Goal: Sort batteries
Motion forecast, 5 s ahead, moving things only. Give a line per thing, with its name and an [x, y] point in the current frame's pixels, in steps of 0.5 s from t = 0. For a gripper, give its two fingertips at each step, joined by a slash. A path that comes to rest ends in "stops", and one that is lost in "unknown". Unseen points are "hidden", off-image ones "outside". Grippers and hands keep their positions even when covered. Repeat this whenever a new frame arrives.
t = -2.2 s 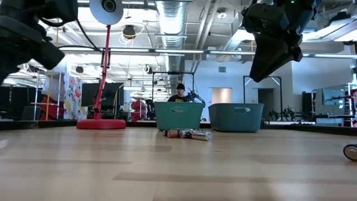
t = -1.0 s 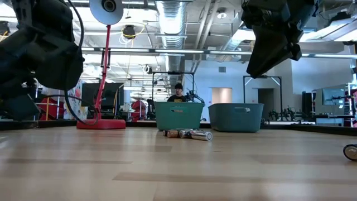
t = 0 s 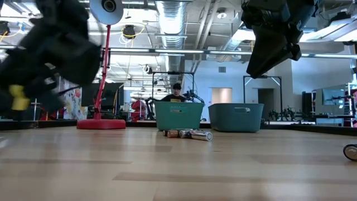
slim dark battery: hidden [136, 84] [169, 90] hidden hidden hidden hidden hidden hidden hidden hidden
black and copper battery: [352, 152] [352, 152] [352, 152] [352, 152] [352, 152] [352, 152] [352, 152] [352, 152] [352, 152] [340, 147] [285, 104]
robot's left gripper: outside [123, 94]/[123, 95] [179, 78]/[180, 78] [182, 110]/[183, 109] [179, 111]/[183, 110] [181, 90]/[184, 89] [182, 55]/[185, 50] [130, 58]/[133, 49] [125, 59]/[126, 50] [122, 56]/[122, 47] [119, 61]/[121, 53]
robot's right gripper: [249, 73]/[253, 77] [248, 73]/[253, 77] [246, 74]/[251, 78] [242, 75]/[249, 80] [245, 77]/[252, 81] [246, 77]/[255, 82] [267, 71]/[271, 78] [342, 62]/[316, 72] outside/[340, 130] outside [285, 102]/[284, 103]

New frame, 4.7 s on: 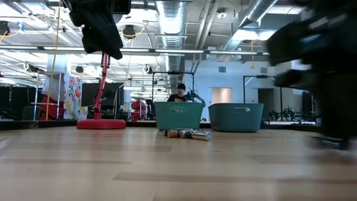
black and copper battery: [332, 143] [254, 78] [208, 74] hidden hidden hidden hidden hidden hidden hidden hidden
robot's left gripper: [122, 56]/[122, 47] [106, 74]/[108, 69] [90, 89]/[88, 87] [65, 111]/[61, 112] [66, 111]/[61, 112] [55, 108]/[51, 110] [3, 99]/[4, 99] outside outside outside outside
robot's right gripper: [342, 148]/[338, 147] [257, 82]/[257, 82] [201, 78]/[201, 78] [173, 104]/[173, 104] [172, 116]/[175, 116] [175, 107]/[180, 108] [184, 86]/[188, 87] [211, 70]/[214, 73] [231, 80]/[234, 83] [225, 76]/[228, 80] [224, 76]/[227, 80]

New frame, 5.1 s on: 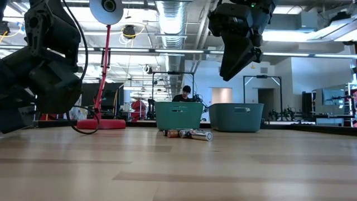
silver battery: hidden hidden hidden hidden hidden hidden hidden [77, 124] [158, 87] hidden hidden
robot's left gripper: outside outside outside outside outside outside outside [94, 131]/[94, 131] [168, 80]/[169, 80] [175, 112]/[176, 112] [174, 123]/[177, 123]
robot's right gripper: [223, 76]/[226, 79] [217, 73]/[221, 77] [221, 70]/[224, 74] [221, 69]/[224, 74] [221, 70]/[224, 74] [220, 69]/[224, 74] [224, 66]/[227, 71] [229, 63]/[231, 69] [228, 72]/[234, 77] [221, 76]/[228, 80] [221, 75]/[229, 79]

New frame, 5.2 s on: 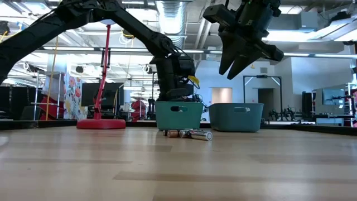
robot's left gripper: [172, 123]/[174, 123] [171, 110]/[173, 110] [188, 74]/[192, 71] [176, 55]/[181, 51] [134, 56]/[139, 45] [110, 53]/[113, 40] [83, 45]/[79, 33] [70, 54]/[65, 44] [71, 49]/[69, 37] [82, 38]/[81, 24] [82, 38]/[81, 24]
robot's right gripper: [221, 74]/[229, 78] [222, 74]/[230, 78] [259, 82]/[266, 85] [268, 83]/[272, 85] [265, 82]/[269, 87] [244, 72]/[256, 85] [235, 84]/[253, 98] outside/[350, 130] outside outside outside

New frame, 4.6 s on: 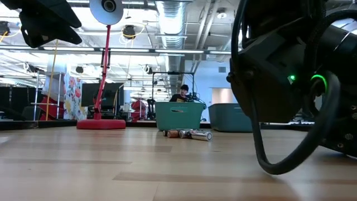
small dark battery: hidden hidden hidden hidden [282, 138] [241, 94] [227, 91] hidden hidden hidden hidden
robot's left gripper: [82, 38]/[81, 24] [82, 38]/[81, 24] [82, 39]/[81, 26] [76, 51]/[74, 41] [73, 64]/[72, 58] [94, 73]/[97, 69] [103, 78]/[109, 75] stops
robot's right gripper: outside outside outside outside [313, 154]/[313, 144] [232, 91]/[241, 92] [226, 100]/[232, 100] [228, 125]/[235, 123] [225, 129]/[232, 128] [223, 126]/[230, 124] [221, 124]/[228, 123]

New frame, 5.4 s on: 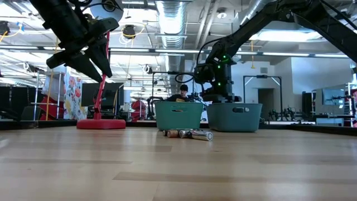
robot's left gripper: [103, 80]/[111, 75] [103, 80]/[111, 75] [103, 80]/[111, 75] [104, 80]/[109, 77] [67, 94]/[69, 91] outside outside outside outside outside [110, 85]/[112, 84]
robot's right gripper: [222, 124]/[229, 123] [222, 124]/[230, 123] [229, 123]/[238, 121] [220, 81]/[232, 83] [227, 45]/[241, 52] [235, 57]/[256, 66] [241, 51]/[267, 63] [240, 51]/[265, 63] [238, 52]/[264, 63] [241, 59]/[263, 68] [251, 108]/[266, 114]

